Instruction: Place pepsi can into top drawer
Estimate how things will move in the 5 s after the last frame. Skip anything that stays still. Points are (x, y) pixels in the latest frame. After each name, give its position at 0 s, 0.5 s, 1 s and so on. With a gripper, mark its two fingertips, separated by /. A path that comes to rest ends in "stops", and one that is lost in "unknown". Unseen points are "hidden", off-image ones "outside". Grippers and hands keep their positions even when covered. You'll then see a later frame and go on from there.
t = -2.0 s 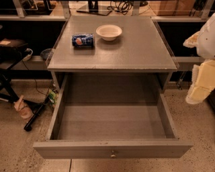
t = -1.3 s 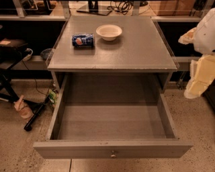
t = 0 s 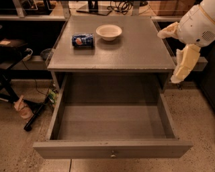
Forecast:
robot gripper with yellow fingers: (158, 35)/(175, 81) (147, 32)/(160, 75) (136, 30)/(147, 68) (126, 25)/(137, 59) (120, 21)/(129, 52) (116, 18)/(121, 48) (110, 19)/(117, 50) (99, 20)/(109, 51) (91, 20)/(102, 52) (87, 20)/(95, 53) (85, 24)/(92, 54)

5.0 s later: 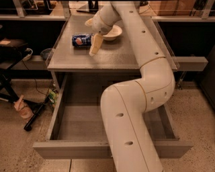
blue Pepsi can: (83, 40) (83, 40) (82, 42) (82, 44) (82, 46) (82, 45) (82, 44) (83, 44) (84, 44) (85, 40) (87, 37)
robot gripper with yellow fingers: (85, 24)/(92, 54) (83, 30)/(89, 59) (82, 33)/(87, 58) (81, 37)/(85, 55) (81, 39)/(84, 52) (82, 38)/(84, 51) (82, 38)/(84, 51) (82, 37)/(87, 51) (82, 36)/(90, 51) (84, 32)/(92, 48) (85, 29)/(94, 45)

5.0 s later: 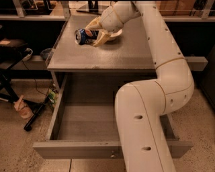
blue Pepsi can: (87, 37) (95, 33) (102, 29) (109, 25) (113, 23) (116, 22) (115, 27) (116, 38) (117, 48) (120, 57) (121, 67)
robot gripper with yellow fingers: (85, 29)/(94, 45) (93, 24)/(101, 42) (101, 20)/(109, 39) (108, 17)/(115, 37) (114, 14)/(119, 35) (117, 13)/(121, 36) (117, 17)/(120, 40) (118, 30)/(121, 51) (120, 40)/(120, 60) (123, 49)/(122, 68) (125, 59)/(124, 78)

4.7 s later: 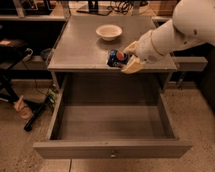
blue Pepsi can: (120, 59) (122, 71) (124, 79) (125, 84) (124, 91) (121, 98) (118, 105) (117, 111) (116, 115) (116, 119) (116, 119)
robot gripper with yellow fingers: (123, 51)/(123, 71) (126, 63)/(125, 82) (128, 71)/(126, 89) (130, 76)/(128, 95) (128, 83)/(126, 102) (125, 91)/(123, 109) (122, 98)/(121, 116) (120, 104)/(119, 122) (120, 108)/(118, 126) (120, 111)/(117, 129) (120, 112)/(117, 129)

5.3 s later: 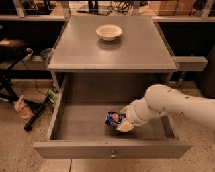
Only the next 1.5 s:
robot gripper with yellow fingers: (120, 112)/(117, 129) (119, 114)/(117, 132) (120, 102)/(117, 132) (121, 90)/(118, 130)

